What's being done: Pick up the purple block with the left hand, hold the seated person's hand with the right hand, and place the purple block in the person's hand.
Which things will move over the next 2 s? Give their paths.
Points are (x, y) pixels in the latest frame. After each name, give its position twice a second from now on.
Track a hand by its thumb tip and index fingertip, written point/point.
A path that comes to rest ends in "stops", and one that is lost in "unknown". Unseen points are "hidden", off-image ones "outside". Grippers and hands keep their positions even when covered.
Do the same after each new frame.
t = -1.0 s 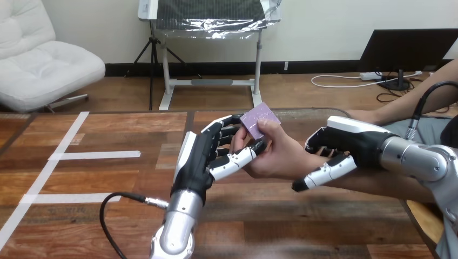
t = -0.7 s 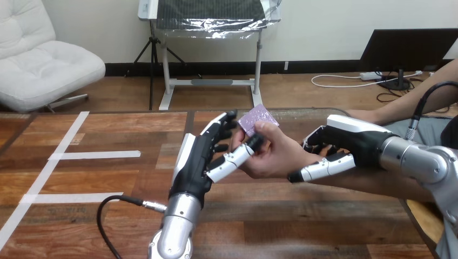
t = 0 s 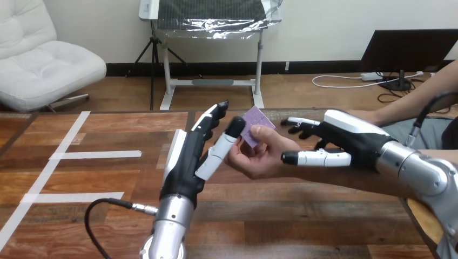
purple block: (255, 127) (254, 133) (253, 140) stops
left robot hand: (240, 120)/(227, 104) (229, 124)/(219, 108) (218, 127)/(212, 112) (202, 132)/(202, 113) (175, 134)/(186, 111)
right robot hand: (283, 157)/(282, 122) (292, 141)/(285, 110) (301, 125)/(288, 97) (314, 109)/(288, 90) (340, 122)/(288, 95)
human hand on the left: (252, 129)/(235, 138) (251, 136)/(236, 143) (250, 143)/(236, 147) stops

